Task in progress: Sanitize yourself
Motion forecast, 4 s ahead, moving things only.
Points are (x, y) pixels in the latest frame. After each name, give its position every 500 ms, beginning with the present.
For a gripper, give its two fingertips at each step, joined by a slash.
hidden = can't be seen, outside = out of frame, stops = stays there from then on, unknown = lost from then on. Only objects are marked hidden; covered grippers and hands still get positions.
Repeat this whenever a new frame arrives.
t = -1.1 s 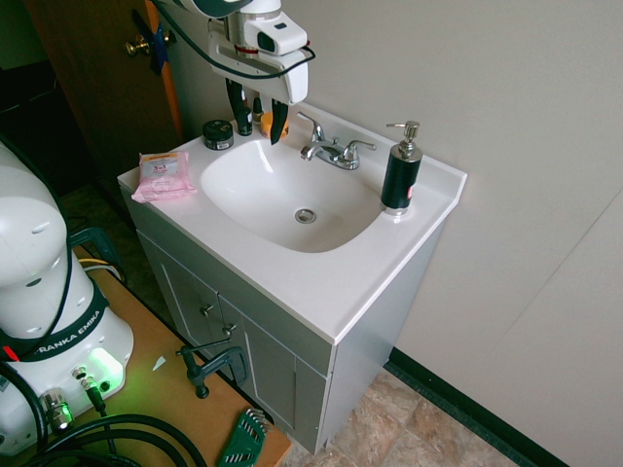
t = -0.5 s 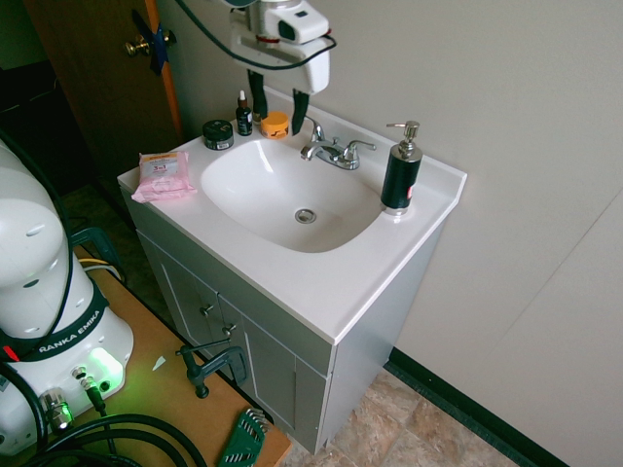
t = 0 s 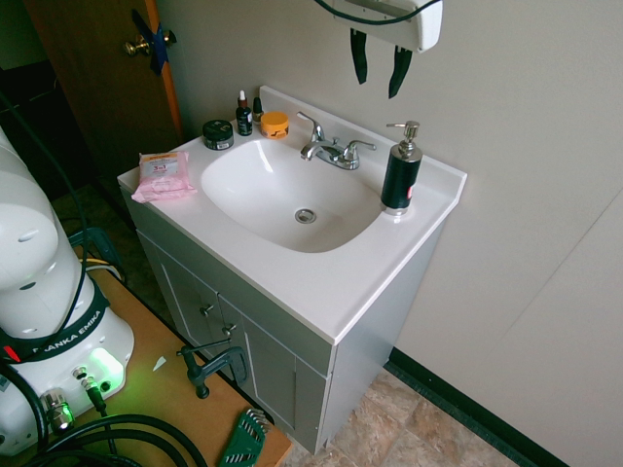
gripper: (395, 93)/(365, 78) (419, 98)/(401, 88) (417, 108)/(410, 104) (406, 124)/(406, 124) (417, 115)/(417, 115) (412, 124)/(412, 124) (412, 121)/(412, 121) (369, 92)/(369, 92) (334, 122)/(326, 118)

